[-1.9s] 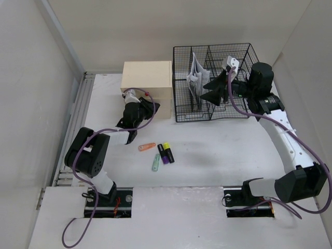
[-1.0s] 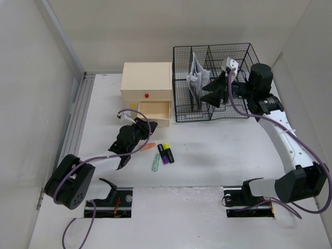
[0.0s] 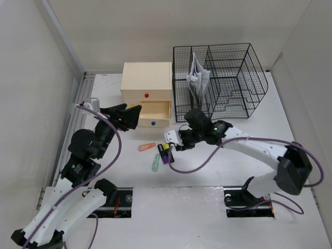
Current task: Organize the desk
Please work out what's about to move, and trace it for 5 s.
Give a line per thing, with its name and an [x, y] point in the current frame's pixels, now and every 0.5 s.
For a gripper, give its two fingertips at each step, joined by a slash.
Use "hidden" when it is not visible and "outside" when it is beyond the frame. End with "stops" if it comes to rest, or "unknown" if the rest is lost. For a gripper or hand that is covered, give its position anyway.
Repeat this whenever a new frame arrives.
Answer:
black highlighter with yellow cap: [169, 153] [169, 153] [169, 153] [168, 153] hidden hidden hidden [161, 147] [165, 121] [161, 110] [158, 110]
black highlighter with purple cap: [163, 154] [163, 154] [163, 154] [162, 154] [159, 154] hidden hidden [155, 156] stops
small mint green utility knife: [156, 162] hidden [156, 162] [156, 162] [155, 162] hidden hidden [148, 163] stops
robot's left gripper: [126, 104]/[140, 105] [110, 112]/[129, 112] stops
robot's right gripper: [175, 148]/[174, 143] [166, 158]/[163, 154] [174, 158]/[169, 155] [172, 154]/[167, 152] [167, 152]/[161, 149] [166, 156]/[160, 153] [168, 158]/[164, 156] [161, 164]/[159, 160] [156, 121]/[156, 116] [152, 107]/[153, 102] [146, 108]/[147, 103]

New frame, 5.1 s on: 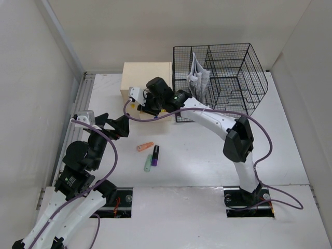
robot's left gripper: [108, 113]/[128, 113] [104, 114]/[125, 113] [88, 120]/[105, 116] stops
robot's right gripper: [147, 111]/[148, 104] [148, 113]/[148, 113] [158, 151]/[154, 147] [157, 153]/[152, 148] [159, 157]/[154, 153] [158, 160]/[155, 158] [158, 161]/[155, 159] [159, 165]/[157, 162] [159, 162]/[156, 159] [158, 161]/[156, 158] [151, 141]/[149, 137]

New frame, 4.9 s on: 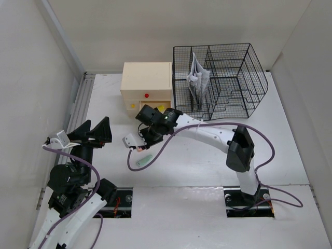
small cream drawer with blue knob: [156, 111] [156, 111] [156, 111] [156, 111] [156, 110] hidden [156, 104] stops
robot's left gripper: [89, 119]/[106, 116] [89, 119]/[106, 116] [89, 119]/[106, 116] [89, 119]/[106, 116] [90, 119]/[107, 116] [91, 119]/[108, 116] [123, 123]/[126, 122] [138, 132]/[142, 126] [146, 119]/[150, 113] [149, 115]/[150, 112] [149, 116]/[150, 115]
robot's right gripper: [151, 142]/[149, 139] [154, 114]/[154, 111] [159, 104]/[159, 98] [154, 107]/[154, 107] [156, 124]/[156, 124] [156, 109]/[156, 109] [156, 116]/[159, 106] [175, 91]/[176, 90] [182, 94]/[182, 93] [185, 93]/[185, 92] [185, 93]/[185, 92]

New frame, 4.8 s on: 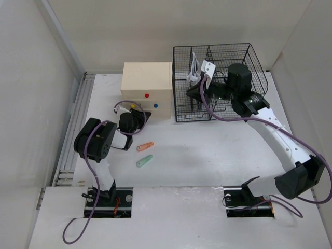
small orange utility knife: [145, 146] [145, 146] [145, 146] [145, 146] [145, 146] [145, 146] hidden hidden hidden [159, 116] [159, 116]
robot's left gripper: [149, 114]/[150, 113] [147, 125]/[148, 123] [150, 123]/[151, 123] [113, 113]/[120, 111] [110, 124]/[124, 129] [110, 124]/[123, 129] stops
robot's right gripper: [186, 93]/[186, 92] [184, 95]/[185, 94] [177, 106]/[177, 104] [158, 141]/[156, 137] [146, 148]/[144, 142] [146, 150]/[144, 143] [147, 141]/[146, 137] [149, 114]/[150, 110] [151, 116]/[151, 116] [146, 161]/[143, 155] [145, 164]/[142, 157]

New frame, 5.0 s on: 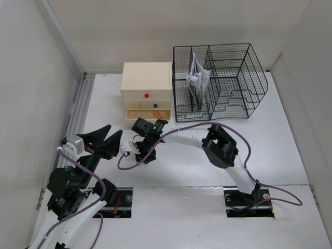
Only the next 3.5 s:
robot's right gripper: [145, 164]/[142, 157] [145, 161]/[143, 157] [145, 142]/[145, 138] [151, 120]/[152, 116] [153, 119]/[155, 112] [152, 119]/[152, 119] [154, 122]/[154, 122] [162, 110]/[162, 110]

